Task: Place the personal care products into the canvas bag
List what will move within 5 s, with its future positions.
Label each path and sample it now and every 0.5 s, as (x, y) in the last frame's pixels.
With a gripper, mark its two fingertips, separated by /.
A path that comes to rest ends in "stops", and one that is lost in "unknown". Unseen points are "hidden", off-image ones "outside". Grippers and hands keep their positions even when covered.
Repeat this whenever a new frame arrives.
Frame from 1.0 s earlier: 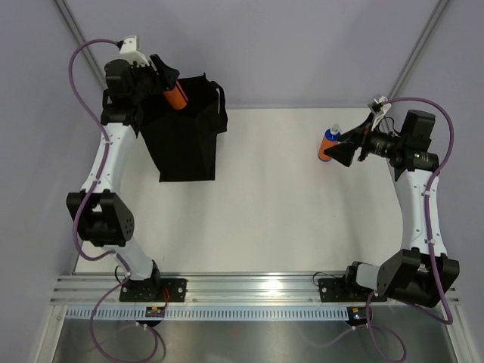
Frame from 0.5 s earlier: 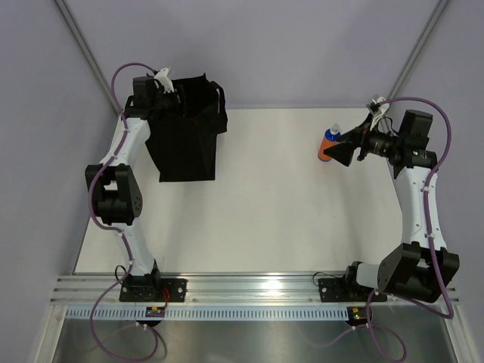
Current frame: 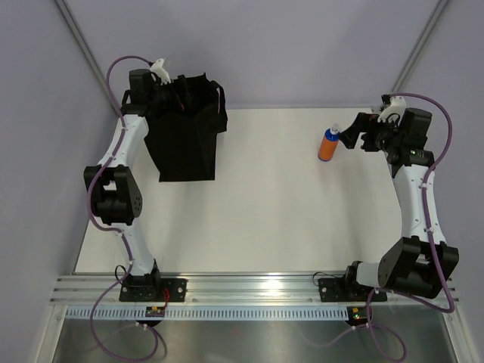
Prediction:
orange pump bottle with blue top: (328, 144) (328, 144) (328, 144) (325, 146) (285, 117) (227, 97) (197, 92) (184, 96) (179, 107) hidden hidden
robot's left gripper: (183, 103)/(201, 99) (156, 67)/(182, 68) (172, 155)/(193, 164) (174, 188)/(195, 200) (171, 192)/(192, 202) stops
robot's right gripper: (339, 136)/(362, 136) (328, 144)/(350, 148) (322, 136)/(343, 139) (323, 139)/(338, 140) (284, 116)/(297, 110) (208, 67)/(221, 52) (188, 82)/(200, 70) (170, 74)/(184, 60) (169, 110)/(179, 96) (172, 113)/(188, 95) (215, 92)/(232, 73)

